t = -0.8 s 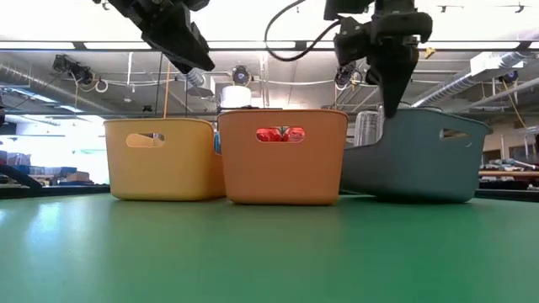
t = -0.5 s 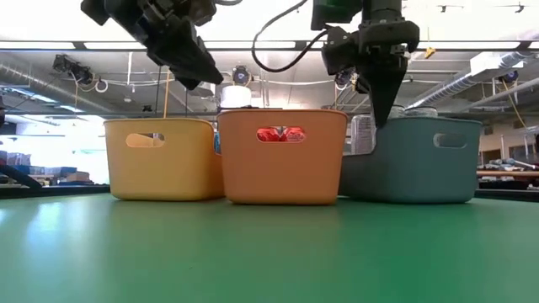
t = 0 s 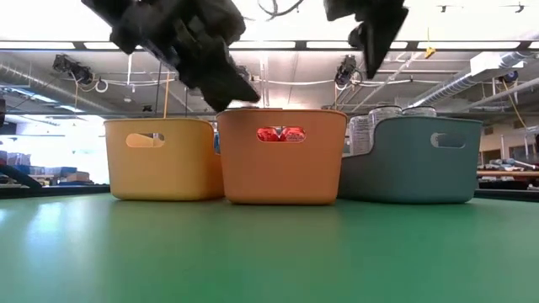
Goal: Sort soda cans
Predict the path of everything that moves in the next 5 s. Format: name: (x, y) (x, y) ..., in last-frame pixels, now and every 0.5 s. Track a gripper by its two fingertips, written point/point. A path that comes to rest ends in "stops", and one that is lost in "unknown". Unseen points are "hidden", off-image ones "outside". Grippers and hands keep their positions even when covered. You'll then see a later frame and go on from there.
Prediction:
yellow plastic basket: (168, 159) (168, 159) (168, 159) (169, 159) (179, 161) stops
teal basket with silver cans: (409, 161) (405, 161) (400, 162) stops
robot's left gripper: (257, 96)/(257, 96) (272, 141)/(272, 141) (253, 121)/(253, 121) (174, 124)/(174, 124) (205, 154)/(205, 154) (212, 102)/(212, 102) (217, 38)/(217, 38) (204, 25)/(204, 25) (175, 41)/(175, 41) (151, 43)/(151, 43) (153, 67)/(153, 67)
robot's right gripper: (373, 71)/(369, 79) (434, 75)/(433, 76) (405, 139)/(405, 139) (384, 131)/(384, 131) (383, 118)/(383, 118) (372, 87)/(372, 87) (321, 45)/(321, 45) (354, 35)/(354, 35) (400, 58)/(400, 58) (423, 80)/(423, 80) (410, 93)/(410, 93)

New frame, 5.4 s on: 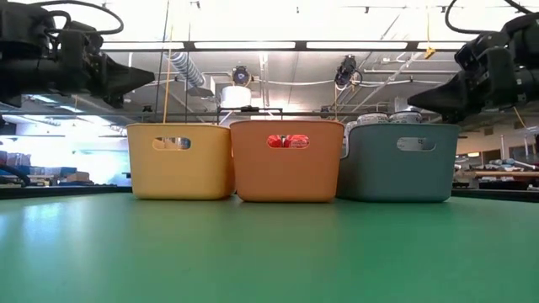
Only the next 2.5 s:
robot's left gripper: (155, 77)/(155, 77) (157, 77)/(157, 77) (155, 88)/(155, 88) stops

